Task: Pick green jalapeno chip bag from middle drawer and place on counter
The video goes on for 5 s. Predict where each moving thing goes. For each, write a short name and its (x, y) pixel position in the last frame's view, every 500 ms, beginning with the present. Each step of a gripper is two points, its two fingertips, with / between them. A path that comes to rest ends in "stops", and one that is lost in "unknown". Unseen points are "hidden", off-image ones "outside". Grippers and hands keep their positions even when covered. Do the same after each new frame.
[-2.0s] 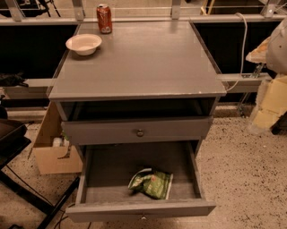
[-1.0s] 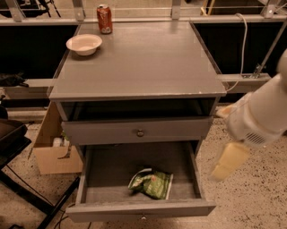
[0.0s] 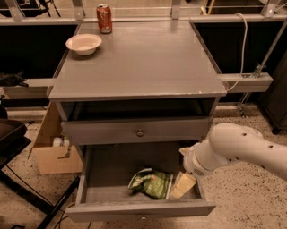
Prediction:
green jalapeno chip bag: (152, 184) (152, 184) (152, 184) (152, 184) (151, 184) (151, 184) (149, 183) (157, 180) (176, 175) (192, 153) (198, 140)
robot gripper with yellow fingers: (172, 198)/(180, 150) (162, 191)/(170, 148) (152, 184)/(160, 145) (144, 189)/(151, 152) (140, 186)/(146, 161) (137, 181)/(141, 170) (138, 178)/(139, 174) (149, 173)/(149, 168) (167, 163)/(166, 158) (183, 140)/(182, 134) (187, 126)/(186, 121)

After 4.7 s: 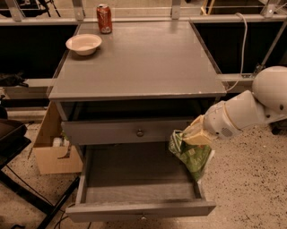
green jalapeno chip bag: (191, 153) (201, 133) (202, 106) (197, 76) (193, 46) (195, 38) (186, 34) (171, 33) (161, 37) (161, 37) (157, 43)
robot gripper with yellow fingers: (183, 140)/(182, 134) (189, 119)/(188, 114) (188, 92)/(187, 87) (184, 62)/(184, 56) (180, 31)/(180, 26) (183, 23)/(183, 18) (175, 20)/(175, 15) (161, 20)/(161, 16) (152, 24)/(152, 19) (152, 25)/(152, 20) (152, 32)/(155, 14)

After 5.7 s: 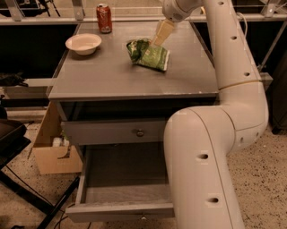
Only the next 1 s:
robot gripper with yellow fingers: (152, 46)/(161, 1) (154, 40)/(162, 1) (158, 22)/(168, 0)

